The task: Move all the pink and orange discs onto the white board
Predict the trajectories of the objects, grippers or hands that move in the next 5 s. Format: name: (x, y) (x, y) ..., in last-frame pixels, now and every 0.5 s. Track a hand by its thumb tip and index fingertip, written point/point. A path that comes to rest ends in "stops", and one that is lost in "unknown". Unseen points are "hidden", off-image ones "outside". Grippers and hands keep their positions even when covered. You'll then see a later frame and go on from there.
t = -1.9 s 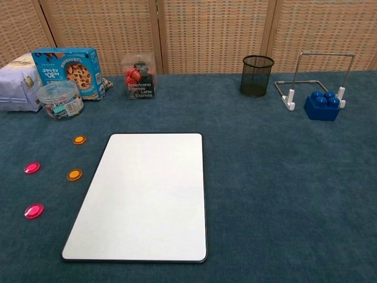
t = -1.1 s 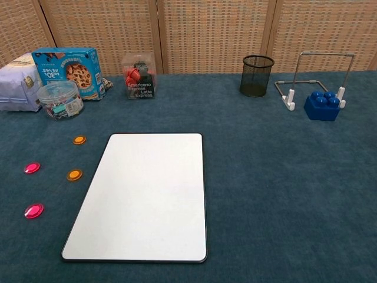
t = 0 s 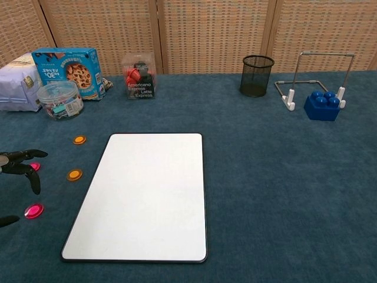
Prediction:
pink disc: (34, 210) (34, 210) (34, 210) (40, 200) (81, 169) (113, 198) (120, 213) stops
five-fingered robot hand: (18, 218)/(38, 193) (27, 221)/(44, 197) (27, 221)/(43, 200) (33, 208)/(42, 191) (73, 177)/(84, 161) (104, 205)/(116, 187) (90, 196)/(115, 161) (72, 186)/(88, 165) (69, 183)/(82, 168) (69, 183)/(79, 170) (72, 176)/(81, 163)

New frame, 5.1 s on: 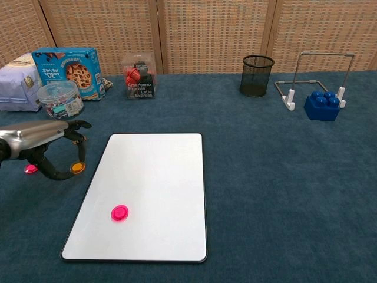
orange disc: (77, 167) (112, 152) (129, 163) (132, 171) stops
orange disc: (80, 140) (80, 140) hidden hidden (80, 140) (80, 140) (84, 137) (110, 129) (141, 142) (150, 160) (152, 173)
five-fingered robot hand: (73, 174)/(82, 161) (109, 159)/(117, 146) (116, 161)/(126, 145) (92, 151)/(104, 133) (69, 146)/(78, 134) (78, 146)/(85, 136) (82, 143)/(89, 133) (107, 136)/(116, 126) (138, 150)/(147, 138) (148, 165)/(155, 154) (137, 168)/(146, 154)

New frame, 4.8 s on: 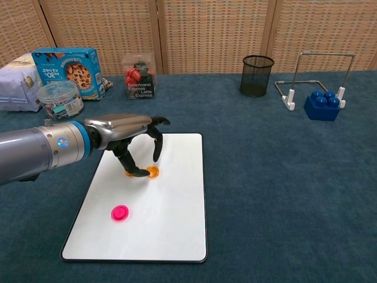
pink disc: hidden (32, 168) (32, 168) (32, 168) (33, 167) (33, 167) (33, 163) (45, 157) (90, 157) (133, 190) (136, 207)
five-fingered robot hand: (149, 173)/(155, 161) (120, 160)/(132, 144) (59, 162)/(69, 149) (32, 168)/(43, 156) (27, 171)/(37, 159) (30, 173)/(39, 162) (32, 171)/(40, 159) (44, 165)/(52, 153) (87, 165)/(98, 152) (130, 201)/(142, 186) (133, 218)/(145, 203)

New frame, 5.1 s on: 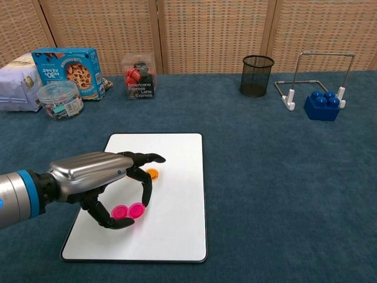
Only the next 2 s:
pink disc: (136, 210) (137, 217) (137, 219) stops
five-fingered robot hand: (134, 221)/(145, 206) (134, 228)/(145, 213) (135, 230)/(148, 212) (127, 224)/(153, 187) (101, 186)/(138, 111)

